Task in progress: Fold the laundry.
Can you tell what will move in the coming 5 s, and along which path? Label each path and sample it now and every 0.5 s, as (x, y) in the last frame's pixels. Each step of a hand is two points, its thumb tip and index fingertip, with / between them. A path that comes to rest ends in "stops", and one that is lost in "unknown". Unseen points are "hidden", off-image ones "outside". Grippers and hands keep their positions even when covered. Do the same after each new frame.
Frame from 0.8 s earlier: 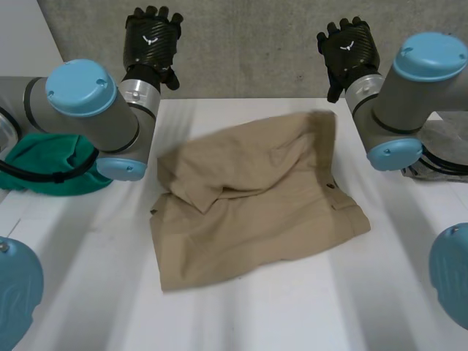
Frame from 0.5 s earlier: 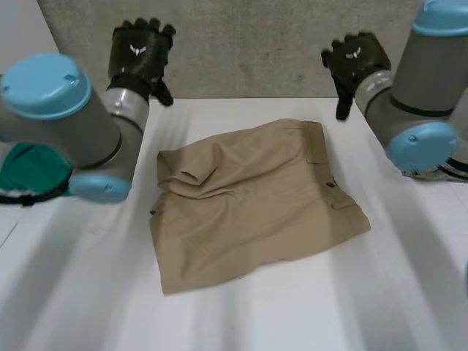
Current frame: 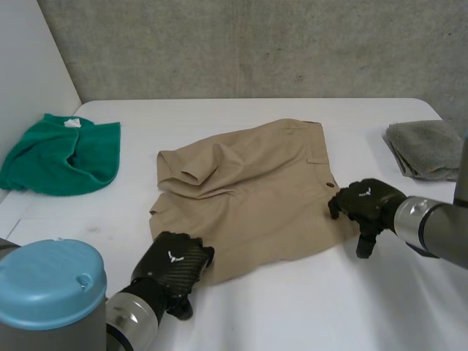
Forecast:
khaki shorts: (252, 203) (250, 198) (251, 192) (252, 201) (254, 200) (255, 198) (266, 210) (271, 217) (260, 106) (257, 123) (267, 207)
left robot hand: (186, 316)/(211, 251) (179, 282)/(196, 228) (180, 261)/(197, 213) (165, 246)/(181, 197) (169, 254)/(185, 205) (173, 262)/(189, 214) (164, 215)/(182, 162) (165, 182)/(180, 133) outside (164, 263)/(186, 209) (167, 277)/(195, 222)
right robot hand: (363, 255)/(334, 216) (355, 243)/(330, 205) (354, 217)/(339, 198) (351, 222)/(339, 205) (350, 226)/(337, 208) (350, 230)/(336, 211) (365, 191)/(347, 170) (368, 168)/(348, 144) outside (353, 215)/(332, 186) (372, 241)/(343, 209)

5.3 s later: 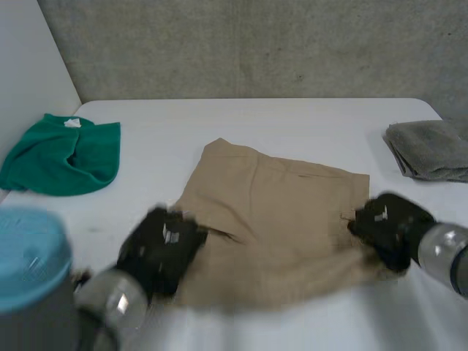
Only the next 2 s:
khaki shorts: (274, 230) (280, 199) (280, 189) (296, 194) (320, 201)
left robot hand: (170, 291)/(204, 234) (203, 167)/(221, 116) (209, 163)/(226, 103) (195, 186)/(212, 118) (186, 180)/(201, 108)
right robot hand: (391, 267)/(355, 232) (372, 192)/(353, 151) (364, 191)/(354, 149) (392, 219)/(380, 192) (437, 204)/(416, 175)

